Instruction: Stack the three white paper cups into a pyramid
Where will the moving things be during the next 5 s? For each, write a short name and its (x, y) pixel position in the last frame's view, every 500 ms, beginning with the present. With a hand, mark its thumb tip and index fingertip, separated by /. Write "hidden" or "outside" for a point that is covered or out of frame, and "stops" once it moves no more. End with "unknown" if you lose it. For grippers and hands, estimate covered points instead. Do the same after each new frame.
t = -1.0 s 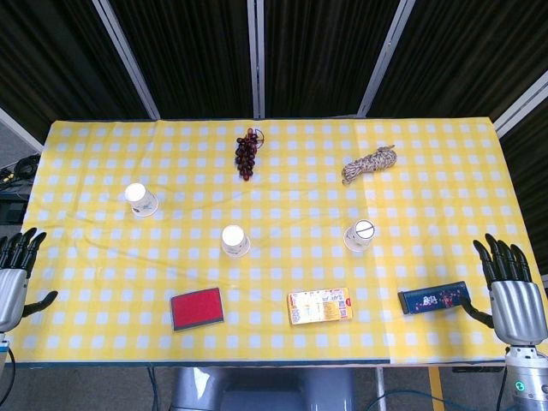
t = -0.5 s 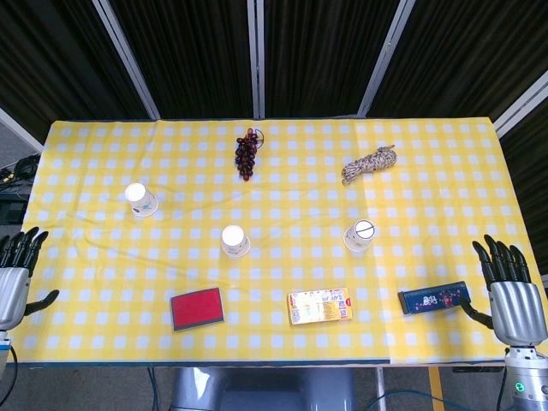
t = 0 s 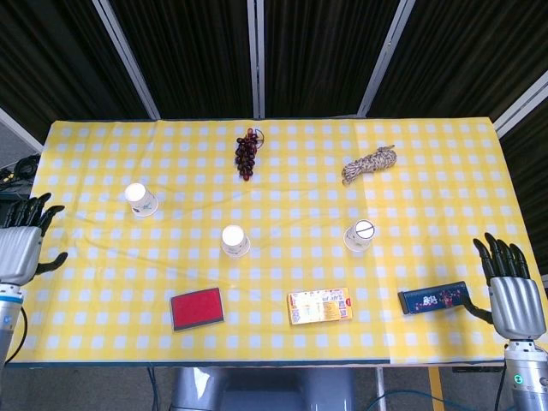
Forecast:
white paper cup: (141, 199) (141, 199) (141, 199) (141, 199) (141, 199) (146, 197) (181, 218) (215, 242) (220, 241) stops
white paper cup: (235, 241) (235, 241) (235, 241) (235, 241) (235, 241) (235, 241) (235, 241) (244, 241) (248, 240) stops
left robot hand: (66, 253)/(63, 207) (88, 207)/(91, 172) (110, 205)/(114, 170) (126, 204)/(129, 176) (133, 205)/(139, 181) (139, 203)/(146, 180) (171, 223)/(183, 200) (205, 247)/(220, 227) (212, 249)/(230, 219) (190, 246)/(206, 203) (127, 257)/(130, 206)
right robot hand: (462, 296)/(474, 239) (467, 290)/(481, 235) (472, 288)/(487, 233) (469, 289)/(485, 234) (469, 290)/(485, 234) (471, 290)/(487, 235) (471, 291)/(487, 235) (476, 291)/(496, 235) (478, 292)/(497, 236) (475, 292)/(493, 236) (441, 277)/(448, 222)

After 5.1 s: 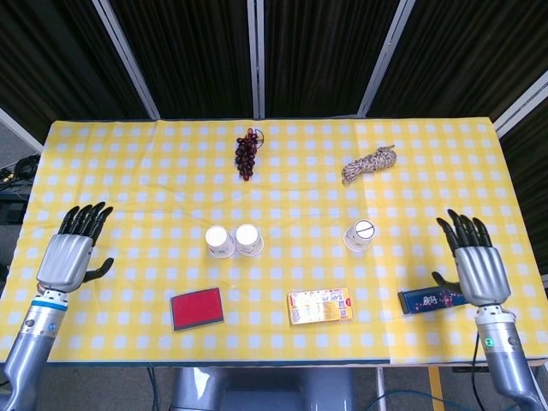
white paper cup with black line: (360, 235) (360, 235) (360, 235) (359, 236) (350, 235) (313, 231) (255, 229) (230, 230) stops
left robot hand: (112, 259)/(112, 207) (107, 259)/(105, 206) (109, 259)/(109, 207) (109, 258)/(109, 206) (108, 257)/(107, 205) (106, 256)/(104, 204) (103, 254)/(100, 202) (99, 252)/(94, 199) (98, 251)/(93, 199) (95, 251)/(90, 198) (96, 258)/(91, 200)
right robot hand: (433, 273)/(438, 218) (385, 257)/(382, 212) (377, 250)/(373, 209) (370, 247)/(366, 219) (360, 243)/(357, 219) (324, 240)/(319, 215) (267, 239)/(259, 213) (241, 240)/(234, 215) (242, 240)/(232, 211) (264, 242)/(250, 195) (349, 235)/(348, 182)

